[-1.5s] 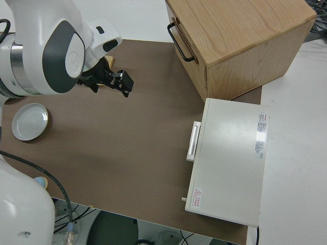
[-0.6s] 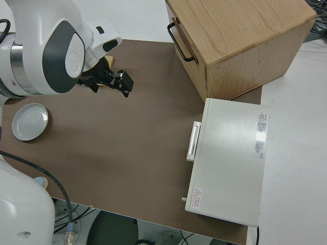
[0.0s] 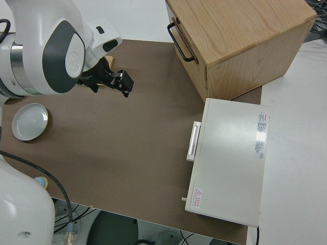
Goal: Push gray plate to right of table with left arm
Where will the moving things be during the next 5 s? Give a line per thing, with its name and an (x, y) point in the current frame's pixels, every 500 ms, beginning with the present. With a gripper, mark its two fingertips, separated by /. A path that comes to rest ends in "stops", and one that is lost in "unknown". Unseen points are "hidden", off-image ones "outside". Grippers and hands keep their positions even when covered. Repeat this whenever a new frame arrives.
gray plate: (30, 122) (30, 122) (30, 122) (30, 122) (30, 122) (30, 122) (29, 122) (30, 122) (35, 124) (46, 128) (57, 131)
left gripper: outside outside outside (16, 117)/(1, 118) (23, 122)/(7, 122) (22, 123)/(10, 124) (18, 123)/(13, 124) (17, 124)/(15, 124) (21, 126)/(19, 126) (32, 130)/(30, 130) (42, 135)/(40, 134)

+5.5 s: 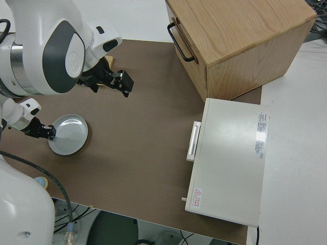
gray plate: (68, 135) (77, 136) (85, 138) (93, 139) (98, 138) (102, 138) (105, 138) stops
left gripper: (53, 139)/(50, 138) (61, 140)/(59, 140) (70, 142)/(68, 142) (78, 143)/(75, 144) (84, 143)/(79, 145) (90, 143)/(82, 146) (87, 138)/(75, 143) (73, 127)/(55, 135) outside outside outside

